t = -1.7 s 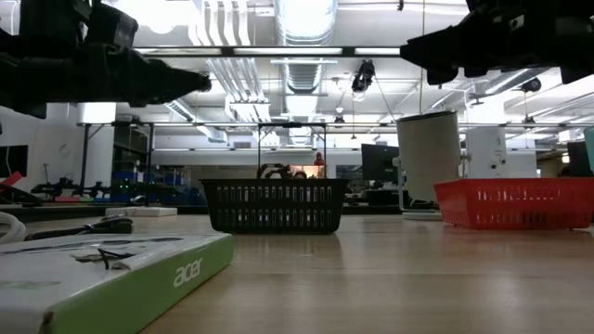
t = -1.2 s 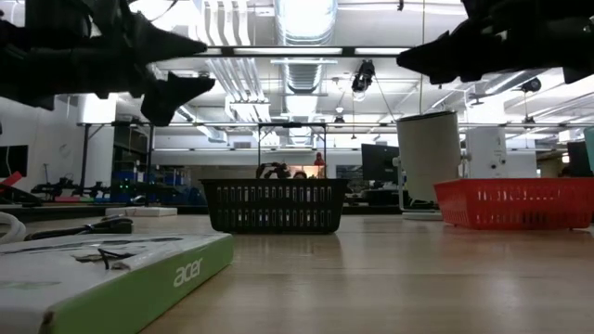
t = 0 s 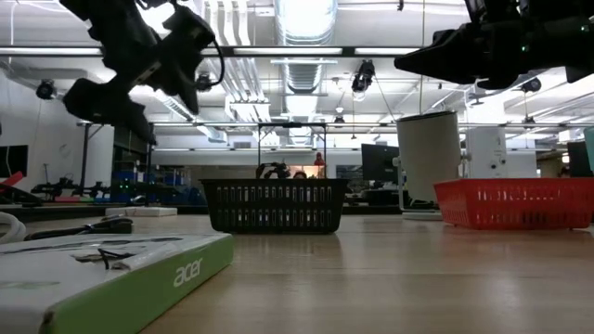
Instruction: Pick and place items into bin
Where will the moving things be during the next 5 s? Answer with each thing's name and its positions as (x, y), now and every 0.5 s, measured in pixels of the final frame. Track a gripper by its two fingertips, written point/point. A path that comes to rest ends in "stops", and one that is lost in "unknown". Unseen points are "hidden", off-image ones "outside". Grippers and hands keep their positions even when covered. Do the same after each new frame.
bundled black cable: (82, 229) (82, 229) (82, 229) (82, 229) (82, 229) (82, 229) (81, 229) (77, 229) (73, 228) (72, 212) (108, 173)
robot's left gripper: (157, 142)/(194, 114) (122, 162)/(167, 136) (92, 195)/(141, 178) (74, 228)/(121, 218) (72, 237)/(120, 230) (101, 234)/(143, 229) (104, 234)/(144, 230) (108, 236)/(131, 232) (112, 234)/(119, 233) (119, 217)/(125, 215) (167, 159)/(168, 155)

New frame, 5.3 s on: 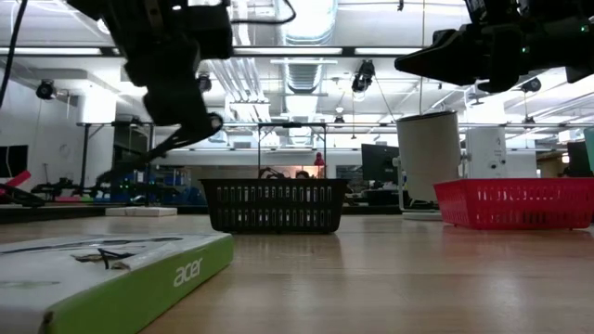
bundled black cable: (160, 150) (239, 113) (301, 69) (304, 65) (307, 59) (309, 53) stops
robot's left gripper: (211, 133)/(210, 128) (269, 88)/(267, 85) (311, 39)/(312, 38) (314, 38)/(314, 36) (318, 18)/(318, 16) (318, 21)/(317, 19) (317, 21)/(317, 19) stops
robot's right gripper: (394, 67)/(392, 66) (394, 66)/(392, 66) (395, 64)/(393, 64) (399, 70)/(392, 72) (408, 32)/(391, 48) (379, 37)/(368, 48) (327, 56)/(327, 62) (311, 48)/(311, 57) (296, 59)/(297, 66) (296, 62)/(296, 65) (296, 65)/(296, 66)

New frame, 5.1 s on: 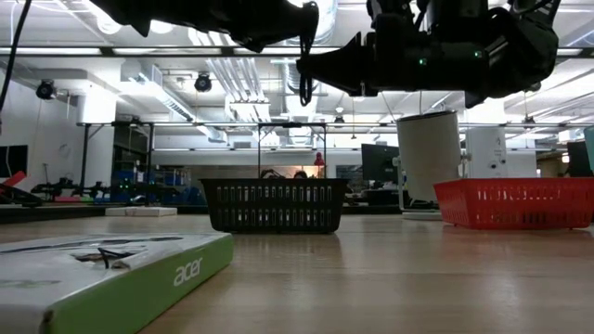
bundled black cable: (307, 53) (306, 54) (305, 60) (309, 66) (323, 64) (338, 63) (352, 64) (376, 70) (406, 74) (434, 73) (468, 64)
robot's left gripper: (315, 27)/(315, 24) (303, 35)/(300, 25) (244, 63)/(236, 49) (205, 79)/(195, 68) (193, 59)/(183, 47) (195, 58)/(185, 45) (195, 57)/(186, 46) (196, 61)/(187, 50) stops
robot's right gripper: (296, 65)/(296, 66) (297, 67)/(297, 67) (298, 73)/(298, 73) (301, 77)/(301, 78) (324, 59)/(324, 61) (341, 56)/(341, 57) (350, 77)/(350, 79) (374, 79)/(375, 81) (409, 84)/(410, 86) (440, 87)/(440, 88) (470, 81)/(471, 83)

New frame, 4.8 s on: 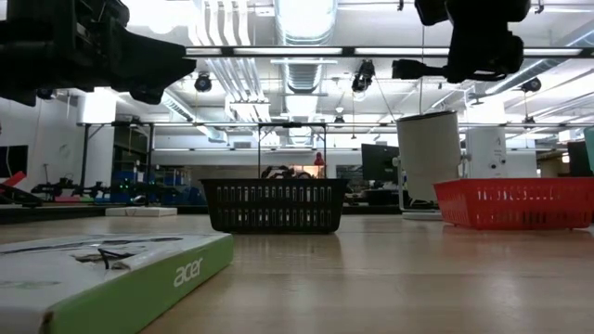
bundled black cable: (449, 71) (496, 54) (543, 36) hidden hidden hidden hidden hidden hidden hidden hidden
robot's right gripper: (452, 81)/(452, 83) (498, 69)/(498, 71) (582, 37)/(583, 40) outside outside outside outside outside outside outside outside

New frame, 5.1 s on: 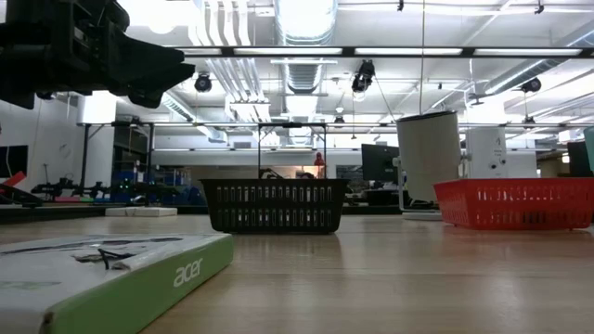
teal bin: (590, 150) (590, 150) (590, 150) (590, 150) (590, 150) (590, 150) (590, 150) (590, 150) (585, 167) stops

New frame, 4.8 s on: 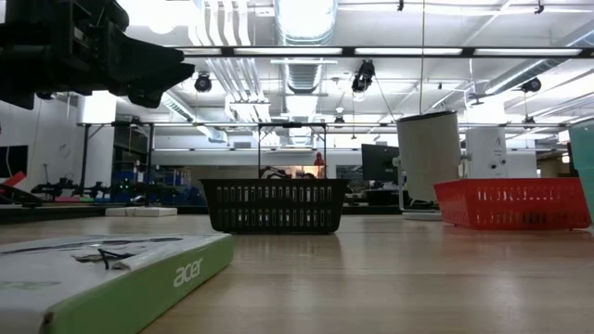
robot's right gripper: outside outside outside outside outside (514, 66)/(500, 92) (456, 91)/(447, 113) (407, 78)/(399, 97) (396, 44)/(371, 62) (400, 56)/(361, 58) (391, 26)/(347, 21)

